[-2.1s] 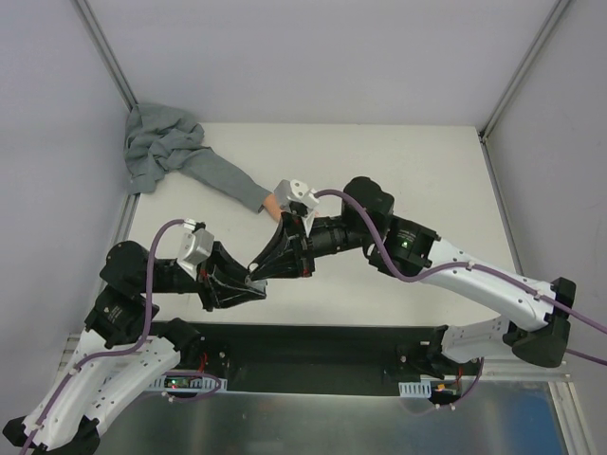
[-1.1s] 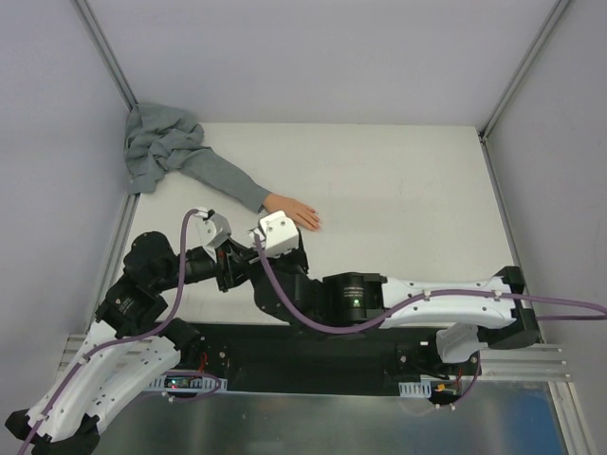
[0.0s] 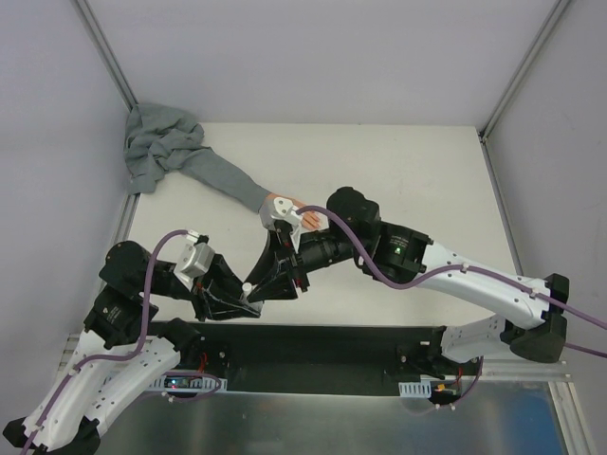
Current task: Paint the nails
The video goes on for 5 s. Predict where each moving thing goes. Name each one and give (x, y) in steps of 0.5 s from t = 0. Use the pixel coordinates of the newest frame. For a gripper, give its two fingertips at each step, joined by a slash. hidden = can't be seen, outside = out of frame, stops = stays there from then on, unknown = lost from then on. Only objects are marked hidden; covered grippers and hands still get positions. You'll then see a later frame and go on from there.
clear nail polish bottle with white cap: (251, 298) (252, 295) (255, 275) (257, 245) (255, 260) (254, 280) (252, 279) (252, 268) (248, 254) (250, 270) (251, 287)
robot's left gripper: (264, 301)/(262, 308) (264, 300)/(262, 307) (266, 272)/(266, 278) (268, 244)/(271, 249) (266, 263)/(267, 268) (266, 286)/(266, 292) (266, 288)/(265, 294) (264, 267)/(264, 273) (265, 245)/(268, 250) (265, 272)/(266, 278) (264, 290)/(264, 297)
robot's right gripper: (246, 299)/(244, 287) (244, 295)/(244, 292) (248, 271)/(249, 267) (255, 242)/(262, 239) (259, 269)/(280, 238) (256, 303)/(254, 276) (248, 289)/(246, 279) (244, 267)/(245, 263) (248, 247)/(257, 241) (246, 285)/(257, 254) (249, 296)/(248, 279)

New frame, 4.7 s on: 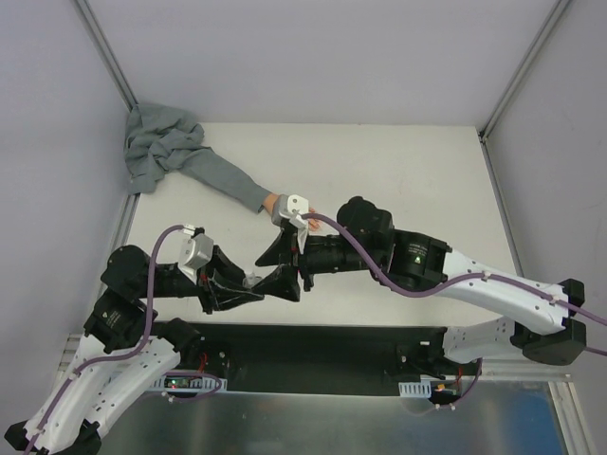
clear nail polish bottle with white cap: (252, 281) (251, 290) (254, 271) (254, 258) (252, 273) (251, 287) (253, 275) (256, 254) (255, 263) (252, 286) (254, 285)
robot's left gripper: (265, 283)/(265, 289) (264, 292)/(263, 298) (263, 271)/(263, 276) (265, 245)/(268, 250) (265, 278)/(265, 284) (264, 291)/(264, 298) (264, 287)/(264, 293) (272, 250)/(274, 254) (267, 266)/(268, 272) (266, 289)/(265, 295) (266, 291)/(265, 297)
robot's right gripper: (251, 289)/(255, 266) (244, 295)/(243, 284) (242, 268)/(243, 266) (252, 255)/(264, 246) (259, 284)/(266, 255) (245, 295)/(244, 280) (241, 283)/(241, 282) (260, 244)/(263, 243) (253, 271)/(270, 241) (252, 290)/(253, 270) (244, 285)/(244, 284)

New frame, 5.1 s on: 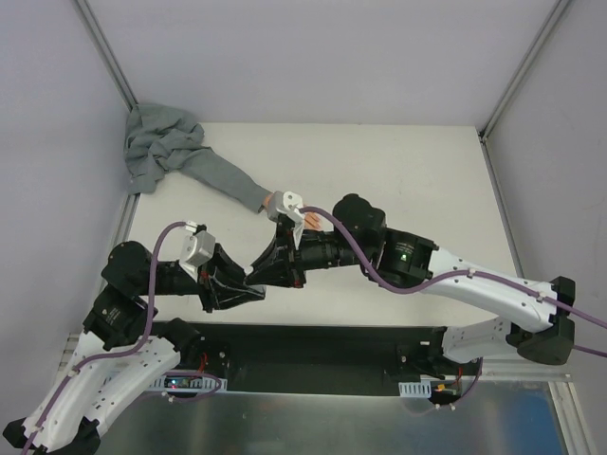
clear nail polish bottle with white cap: (255, 282) (256, 247) (254, 258) (257, 276) (259, 282) (254, 250) (252, 246) (252, 256) (255, 265) (280, 255) (357, 248)
robot's left gripper: (266, 281)/(266, 287) (268, 246)/(271, 251) (266, 259)/(267, 265) (270, 281)/(270, 287) (270, 286)/(269, 292) (261, 242)/(264, 246) (262, 248)/(265, 253) (263, 260)/(265, 265) (265, 269)/(266, 275) (260, 245)/(272, 278) (238, 206)/(268, 222)
robot's right gripper: (245, 278)/(245, 277) (257, 241)/(259, 240) (262, 254)/(276, 234) (253, 282)/(256, 270) (251, 276)/(251, 273) (247, 238)/(251, 235) (249, 245)/(257, 239) (258, 256)/(272, 238) (248, 263)/(249, 261) (273, 251)/(275, 249) (364, 233)/(367, 232)

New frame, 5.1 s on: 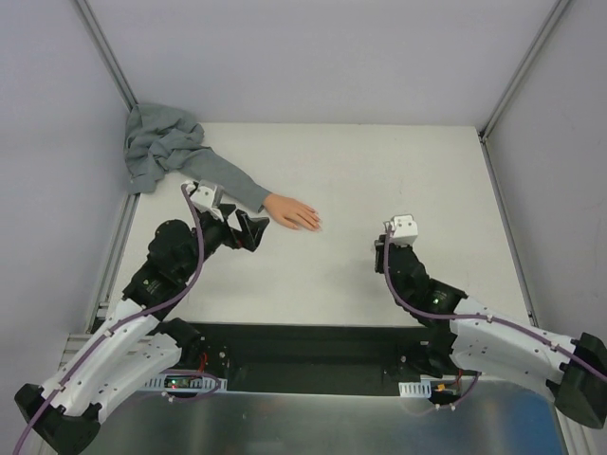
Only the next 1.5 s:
robot's left gripper: (235, 205)/(266, 217) (225, 206)/(256, 214) (223, 206)/(254, 213) (228, 208)/(259, 216)
robot's right gripper: (377, 241)/(380, 240) (379, 248)/(381, 248) (359, 248)/(373, 247) (369, 233)/(402, 237)

